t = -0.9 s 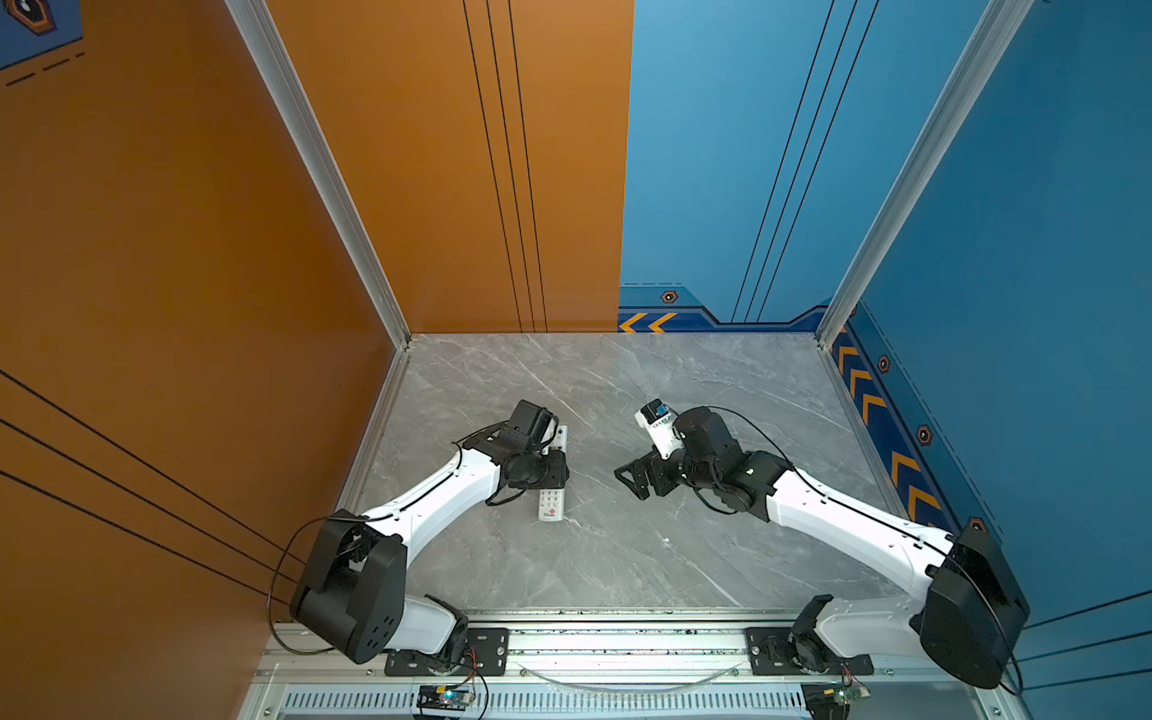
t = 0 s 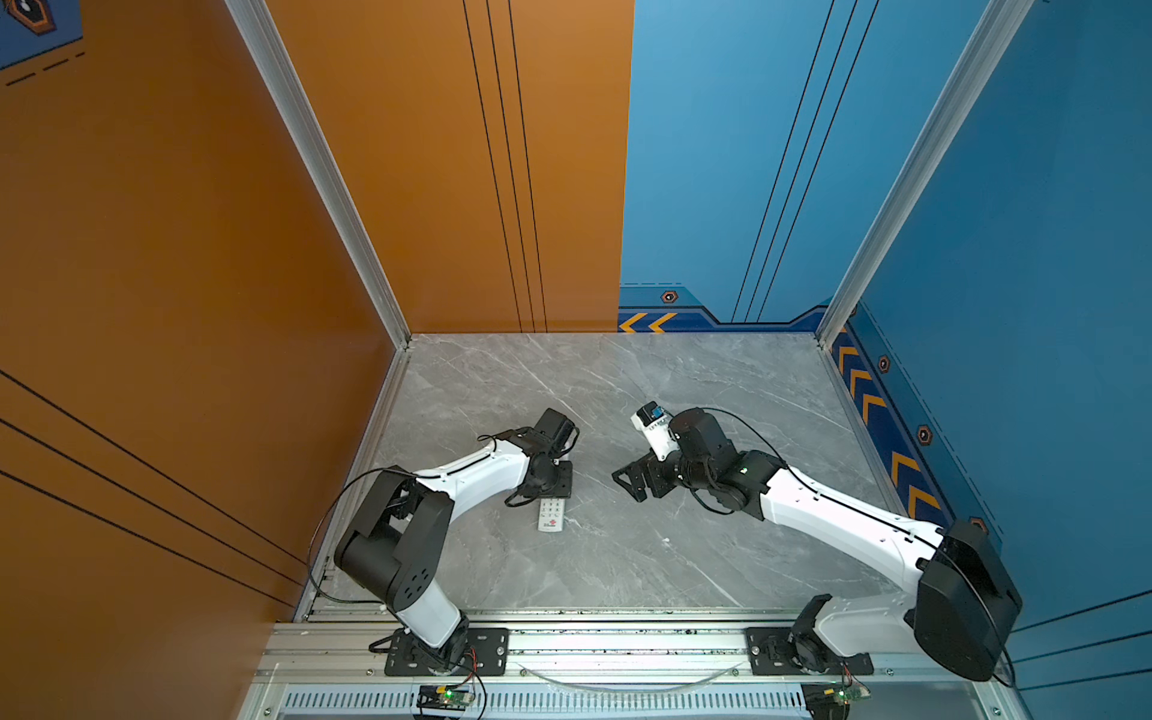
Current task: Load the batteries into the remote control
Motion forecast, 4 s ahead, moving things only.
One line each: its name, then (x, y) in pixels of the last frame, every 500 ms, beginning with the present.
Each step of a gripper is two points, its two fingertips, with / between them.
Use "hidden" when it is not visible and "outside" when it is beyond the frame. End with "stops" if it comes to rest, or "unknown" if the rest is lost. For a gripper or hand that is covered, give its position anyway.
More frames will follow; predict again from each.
robot's left gripper: (546, 489)/(567, 489) (548, 491)/(569, 491) (549, 490)/(570, 490) (530, 483)/(573, 479) (466, 464)/(511, 451) (418, 467)/(465, 448) (422, 450)/(467, 438) (427, 447)/(470, 436) (443, 438)/(486, 433)
robot's right gripper: (616, 475)/(650, 453) (615, 476)/(650, 453) (617, 473)/(652, 450) (636, 449)/(675, 430) (720, 434)/(768, 434) (772, 437)/(821, 451) (769, 431)/(817, 443) (762, 435)/(808, 447) (763, 425)/(809, 437)

